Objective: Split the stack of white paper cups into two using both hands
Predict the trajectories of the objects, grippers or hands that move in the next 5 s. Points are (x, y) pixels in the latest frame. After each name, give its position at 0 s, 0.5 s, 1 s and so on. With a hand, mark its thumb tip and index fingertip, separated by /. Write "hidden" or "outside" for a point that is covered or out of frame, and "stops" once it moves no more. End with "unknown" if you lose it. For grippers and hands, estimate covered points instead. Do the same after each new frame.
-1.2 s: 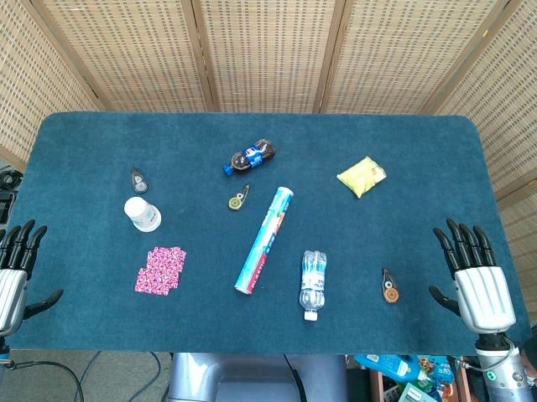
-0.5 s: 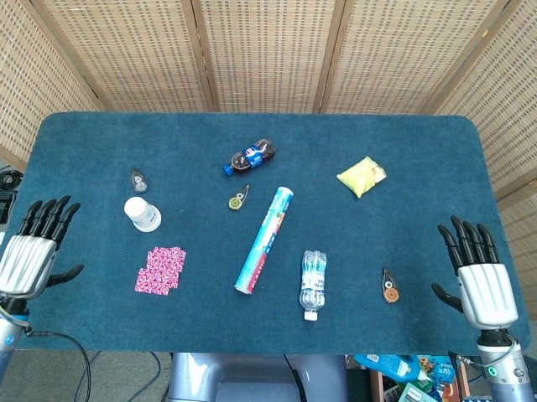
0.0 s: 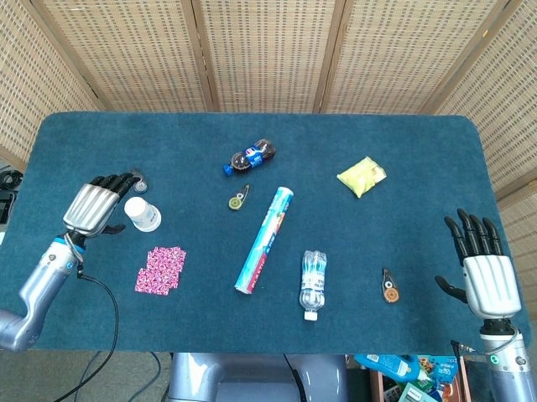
stack of white paper cups: (143, 214) (143, 214) (144, 213) (153, 204) (199, 206) (248, 213) (272, 216) stops
single white paper cup: (144, 216) (144, 216) (146, 214) (156, 205) (203, 207) (252, 214) (276, 218) stops
left robot hand: (125, 226)/(139, 178) (134, 221)/(145, 183) (139, 222)/(145, 192) (148, 215)/(146, 186) (191, 217)/(188, 187) (238, 223)/(237, 193) (263, 226)/(264, 197) stops
right robot hand: (436, 277)/(446, 218) (443, 274)/(455, 214) (443, 273)/(455, 214) (433, 274)/(440, 215) (401, 260)/(392, 215) (361, 247)/(342, 215) (325, 239)/(304, 215) (303, 235)/(285, 216) (294, 231)/(279, 216) stops

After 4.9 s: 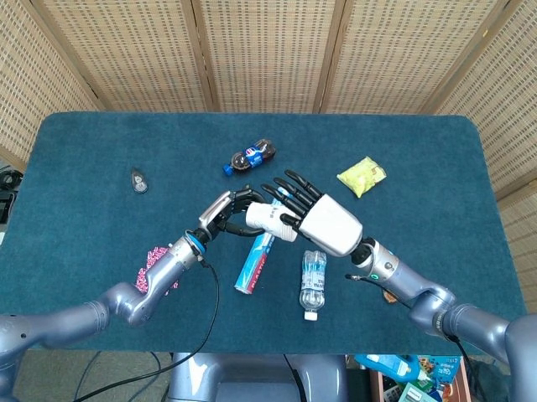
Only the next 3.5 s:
stack of white paper cups: (270, 219) (265, 214) (240, 199) (193, 191) (151, 201) (146, 215) (152, 219) (152, 219)
single white paper cup: (276, 221) (284, 220) (321, 220) (364, 218) hidden hidden (395, 244) (395, 244)
left robot hand: (264, 230)/(264, 202) (259, 225)/(259, 198) (233, 211)/(231, 183) (187, 203)/(186, 174) (145, 212)/(148, 184) (138, 224)/(144, 189) (130, 223)/(131, 166) (96, 229)/(81, 168)
right robot hand: (293, 228)/(281, 217) (300, 226)/(289, 214) (329, 223)/(318, 210) (366, 226)/(355, 214) (367, 234)/(359, 227) (366, 232)/(353, 219) (382, 227)/(359, 191) (424, 245)/(421, 190)

